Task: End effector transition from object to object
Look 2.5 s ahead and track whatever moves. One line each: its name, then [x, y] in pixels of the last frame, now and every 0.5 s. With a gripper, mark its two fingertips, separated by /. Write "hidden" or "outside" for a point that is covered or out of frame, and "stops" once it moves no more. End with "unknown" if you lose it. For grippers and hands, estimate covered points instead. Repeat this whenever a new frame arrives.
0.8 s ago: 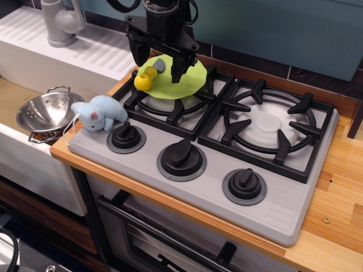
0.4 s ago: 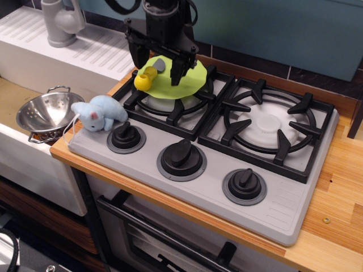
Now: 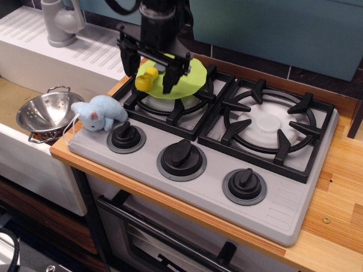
black robot gripper: [130, 75]/[166, 93] [118, 66]/[155, 87] [96, 65]/[133, 87] [67, 77]/[102, 98] [72, 93]/[107, 113] [81, 104]/[116, 122]

